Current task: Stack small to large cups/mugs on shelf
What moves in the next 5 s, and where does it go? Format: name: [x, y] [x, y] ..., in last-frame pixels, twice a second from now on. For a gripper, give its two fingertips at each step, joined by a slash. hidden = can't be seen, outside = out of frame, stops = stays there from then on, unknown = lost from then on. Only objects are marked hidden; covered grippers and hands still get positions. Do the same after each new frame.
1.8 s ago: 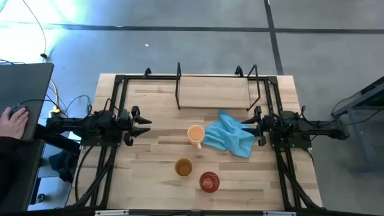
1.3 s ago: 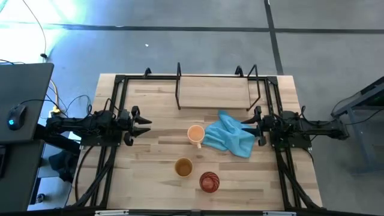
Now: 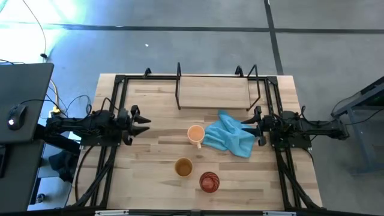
robot's left gripper: [151, 122]/[150, 128] [151, 123]/[149, 127] [151, 123]/[148, 125] [151, 118]/[149, 121] [153, 132]/[150, 135] [162, 127]/[162, 130] [182, 143]/[181, 148] [178, 152]/[177, 157] [182, 155]/[182, 161] [181, 153]/[181, 160] [178, 156]/[179, 163]
robot's right gripper: [242, 129]/[241, 124] [242, 129]/[241, 124] [245, 123]/[243, 120] [245, 120]/[243, 118] [248, 116]/[246, 113] [244, 113]/[244, 111] [244, 114]/[243, 112] [243, 119]/[242, 116] [242, 122]/[241, 119] stops

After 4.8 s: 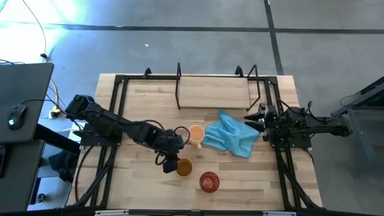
tan cup: [184, 167] [184, 167] [184, 167] [186, 163] [190, 148] [194, 118] [192, 101] [194, 87] stops
peach mug with handle: [196, 135] [196, 135] [196, 135] [196, 135] [197, 133] [199, 124] stops
robot's left gripper: [179, 154]/[180, 160] [179, 157]/[180, 163] [183, 158]/[184, 164] [185, 157]/[185, 158] [188, 138]/[188, 138] [192, 110]/[192, 110] [189, 93]/[189, 93] [188, 76]/[188, 76] [190, 74]/[190, 74] [194, 78]/[194, 78] [189, 77]/[189, 77]

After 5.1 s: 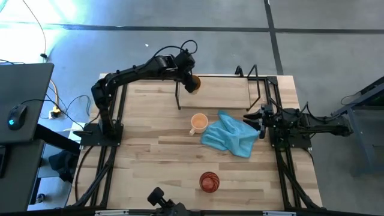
robot's left gripper: [188, 77]/[188, 77] [191, 80]/[191, 80] [192, 79]/[192, 79] [191, 77]/[191, 77] [189, 77]/[189, 77] [190, 78]/[190, 78] [192, 80]/[192, 80] [191, 79]/[191, 80] [191, 79]/[192, 81] [190, 78]/[194, 82] [192, 71]/[196, 76]

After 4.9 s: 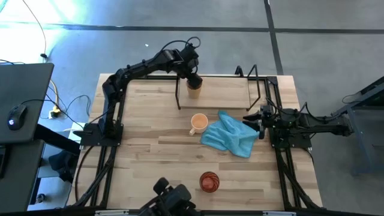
robot's left gripper: [191, 75]/[195, 80] [186, 65]/[190, 70] [173, 77]/[177, 83] [175, 91]/[179, 97] [177, 109]/[179, 116] [170, 117]/[172, 124] [165, 131]/[168, 137] [165, 133]/[167, 139] [165, 130]/[167, 137] stops
robot's right gripper: [242, 121]/[243, 118] [244, 131]/[243, 129] [246, 144]/[245, 142] [236, 158]/[234, 154] [224, 162]/[224, 158] [217, 158]/[218, 153] [220, 165]/[220, 160] [215, 173]/[216, 168] stops

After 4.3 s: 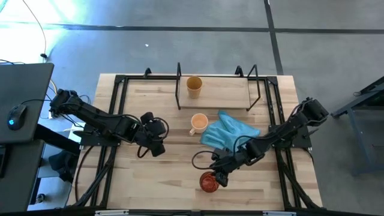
translucent red cup: [209, 182] [210, 183] [210, 184] [210, 185] [210, 181] [212, 164] [215, 137] [218, 111] [220, 90] [218, 89] [217, 86]
robot's left gripper: [164, 129]/[167, 136] [165, 128]/[167, 135] [165, 127]/[168, 134] [165, 127]/[168, 134] [165, 127]/[167, 134] [165, 128]/[167, 134] [164, 126]/[166, 133] [158, 120]/[162, 126] [158, 119]/[162, 125] stops
robot's right gripper: [212, 175]/[213, 171] [214, 175]/[215, 171] [213, 177]/[215, 172] [210, 180]/[211, 176] [211, 176]/[211, 175] [212, 158]/[212, 158] [216, 133]/[216, 133] [220, 104]/[220, 104] [223, 83]/[223, 83] [219, 80]/[219, 80] [220, 77]/[220, 77]

